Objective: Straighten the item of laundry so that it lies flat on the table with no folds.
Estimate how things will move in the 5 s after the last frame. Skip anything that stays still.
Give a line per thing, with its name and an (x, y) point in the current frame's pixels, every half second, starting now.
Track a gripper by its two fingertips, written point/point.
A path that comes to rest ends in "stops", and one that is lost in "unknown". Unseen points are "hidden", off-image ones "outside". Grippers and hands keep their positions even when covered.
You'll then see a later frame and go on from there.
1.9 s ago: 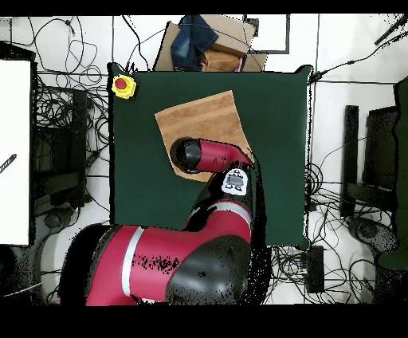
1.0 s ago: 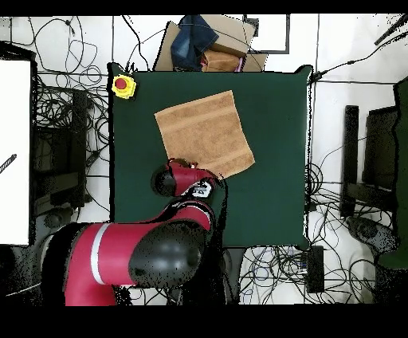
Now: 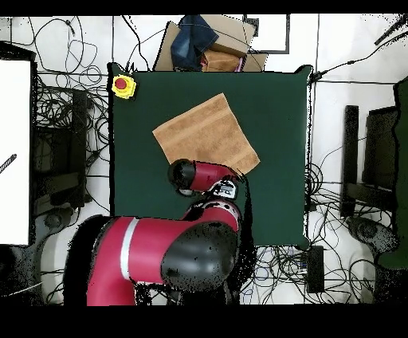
gripper: (194, 178)/(204, 181) (202, 195)/(211, 199) (200, 192)/(210, 195) (200, 191)/(210, 194) (200, 191)/(210, 194) (201, 191)/(210, 191) (202, 190)/(210, 185) (202, 189)/(210, 184) (202, 189)/(209, 183) (203, 189)/(210, 184) (205, 185)/(215, 184)

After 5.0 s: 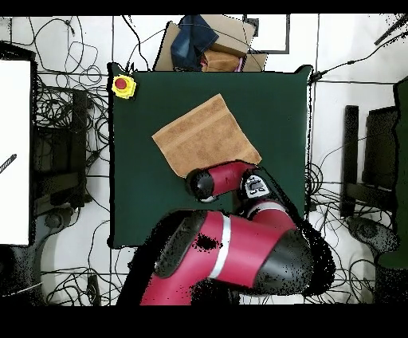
gripper: (206, 182)/(216, 181) (196, 173)/(207, 173) (181, 180)/(192, 182) (178, 171)/(189, 171) (179, 162)/(189, 162) (179, 162)/(189, 162) (185, 170)/(195, 170) (185, 170)/(195, 170) (186, 168)/(196, 167) stops

